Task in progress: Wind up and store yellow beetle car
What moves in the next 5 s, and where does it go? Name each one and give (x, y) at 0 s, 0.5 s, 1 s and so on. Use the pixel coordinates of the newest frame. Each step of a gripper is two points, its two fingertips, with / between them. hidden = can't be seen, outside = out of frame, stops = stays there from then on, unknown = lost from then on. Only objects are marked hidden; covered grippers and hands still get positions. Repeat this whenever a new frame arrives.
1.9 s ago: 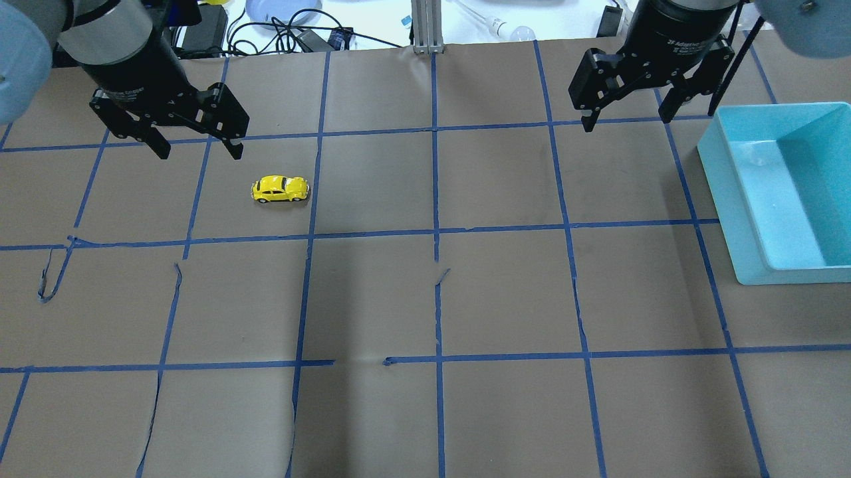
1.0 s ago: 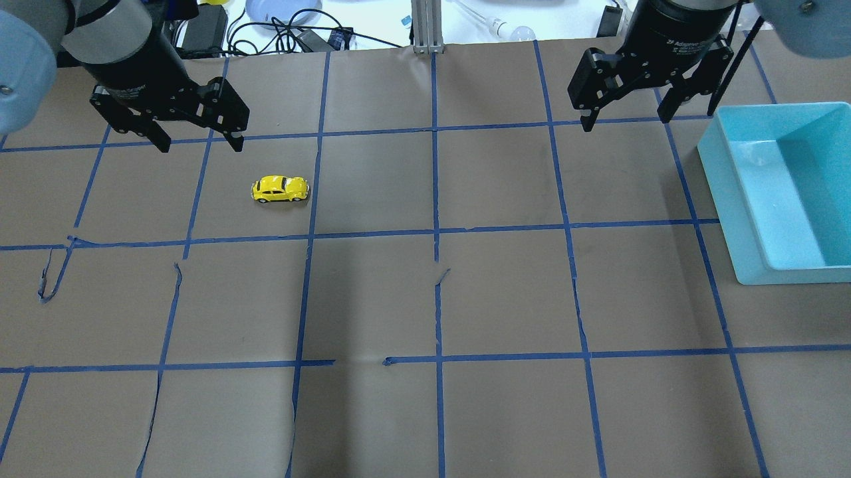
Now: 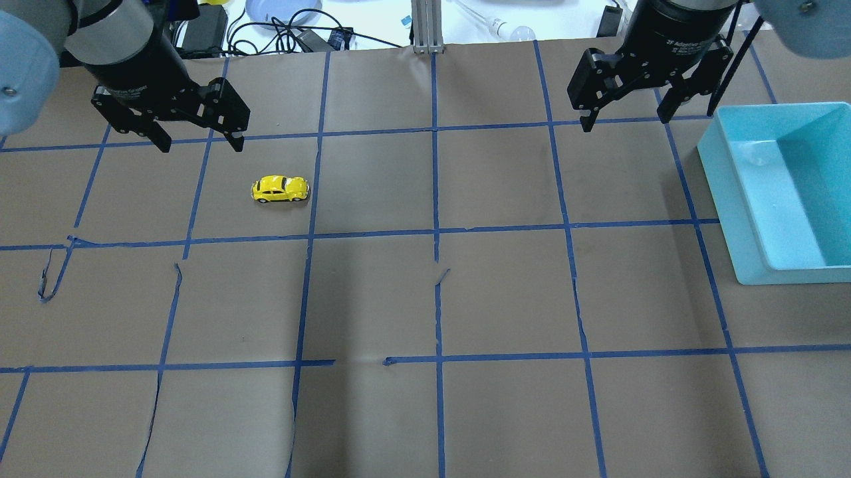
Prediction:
robot's left gripper: (172, 148)/(238, 146) (172, 148)/(238, 145) (171, 148)/(237, 145) (170, 147)/(236, 145) (171, 142)/(236, 137) (179, 153)/(237, 122) (196, 182)/(233, 140) (224, 186)/(245, 144) (244, 190)/(259, 151) (256, 204)/(269, 168) (262, 208)/(272, 173)

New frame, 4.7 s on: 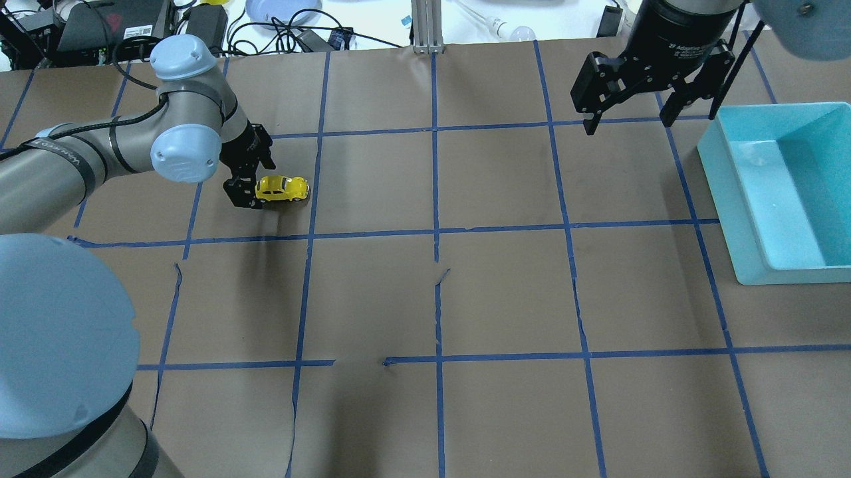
yellow beetle toy car: (281, 189) (281, 189) (281, 188) (287, 186) (293, 184) (301, 183) (305, 187) (306, 191) (309, 199) stops
robot's left gripper: (259, 207)/(271, 170) (263, 208)/(273, 174) (267, 208)/(276, 174) (278, 200)/(282, 182) (287, 193)/(291, 175) (296, 191)/(300, 174) (298, 195)/(302, 177) (301, 198)/(304, 181) (302, 206)/(306, 189) stops

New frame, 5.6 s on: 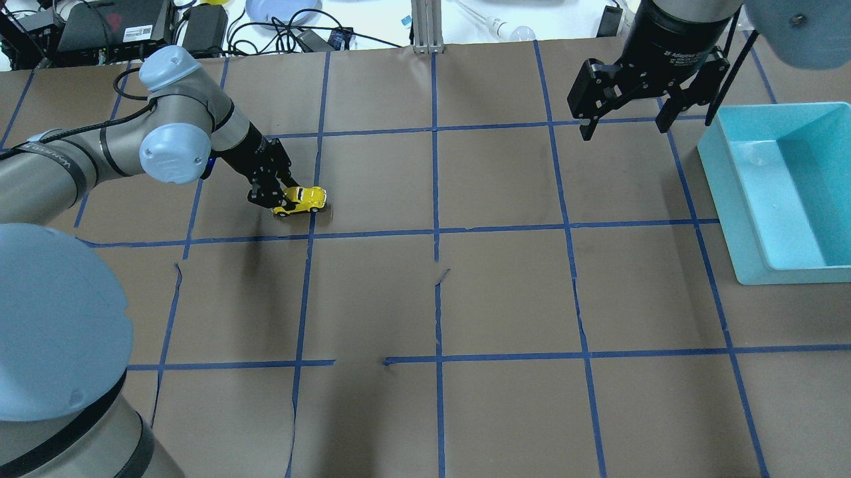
yellow beetle toy car: (299, 200) (293, 203) (281, 203) (264, 205) (257, 206) (276, 205) (311, 205) (420, 207) (520, 208) (573, 208) (590, 208)
robot's left gripper: (294, 208)/(298, 192) (289, 210)/(293, 193) (276, 211)/(280, 194) (259, 213)/(264, 196) (250, 214)/(256, 197) (249, 214)/(255, 195) (240, 209)/(249, 174) (192, 178)/(220, 142) (155, 152)/(204, 125) (154, 139)/(209, 114) (161, 137)/(222, 121)
robot's right gripper: (586, 135)/(657, 128) (588, 135)/(659, 128) (588, 134)/(659, 127) (588, 134)/(659, 127) (590, 135)/(661, 128) (591, 136)/(662, 129) (591, 137)/(662, 130) (591, 137)/(661, 130) (590, 132)/(660, 126) (585, 144)/(654, 138) (570, 172)/(630, 161)

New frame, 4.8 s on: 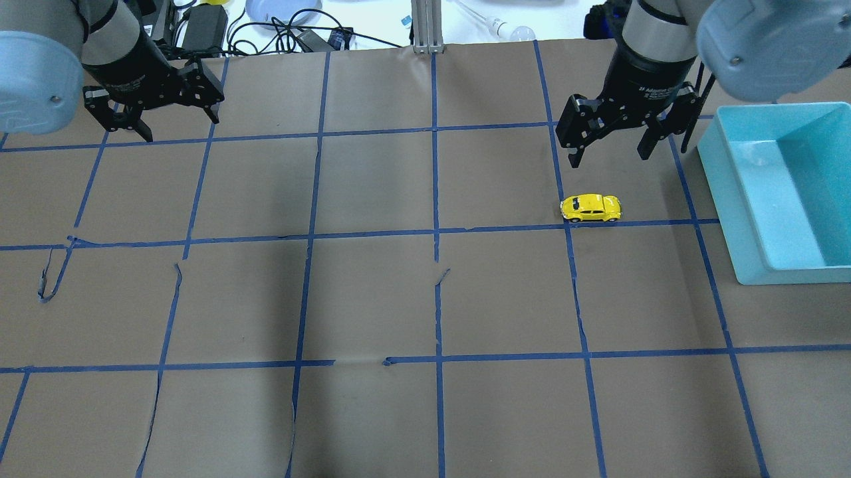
yellow beetle toy car: (590, 208) (590, 208) (590, 208) (590, 208) (590, 208) (590, 208) (590, 208) (605, 189) (621, 169) (655, 156) (758, 163)
robot's left gripper: (154, 138)/(213, 119) (182, 145)/(243, 132) (203, 151)/(264, 137) (203, 156)/(264, 143) (199, 159)/(261, 152) (193, 166)/(256, 159) (193, 171)/(256, 164) stops
robot's right gripper: (577, 160)/(641, 153) (568, 200)/(610, 171) (571, 218)/(582, 173) (582, 228)/(580, 183) (587, 227)/(580, 184) (609, 226)/(600, 185) (599, 225)/(594, 188) (596, 217)/(593, 195) (607, 186)/(604, 166) (683, 160)/(679, 137) (780, 162)/(773, 139)

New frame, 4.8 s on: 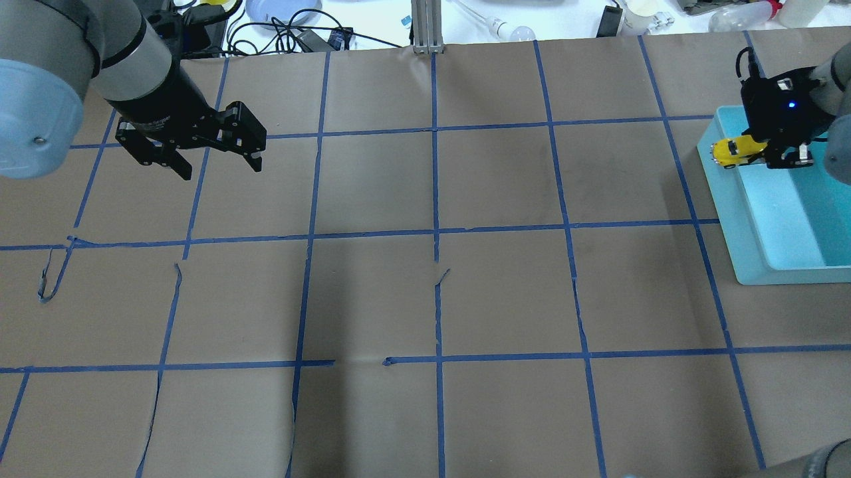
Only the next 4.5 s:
yellow beetle toy car: (741, 150) (788, 185) (786, 204) (786, 224) stops
robot's left gripper: (194, 175)/(257, 166) (191, 171)/(255, 162) (191, 170)/(254, 161) (191, 168)/(254, 159) (191, 165)/(255, 155) (184, 164)/(249, 154) stops
robot's right gripper: (748, 157)/(743, 134) (809, 187)/(801, 164) (799, 223)/(790, 203) (817, 225)/(803, 184) (838, 189)/(836, 137) (790, 142)/(807, 95) (666, 139)/(710, 101) (610, 141)/(674, 123) (603, 127)/(673, 124) (575, 118)/(644, 122)

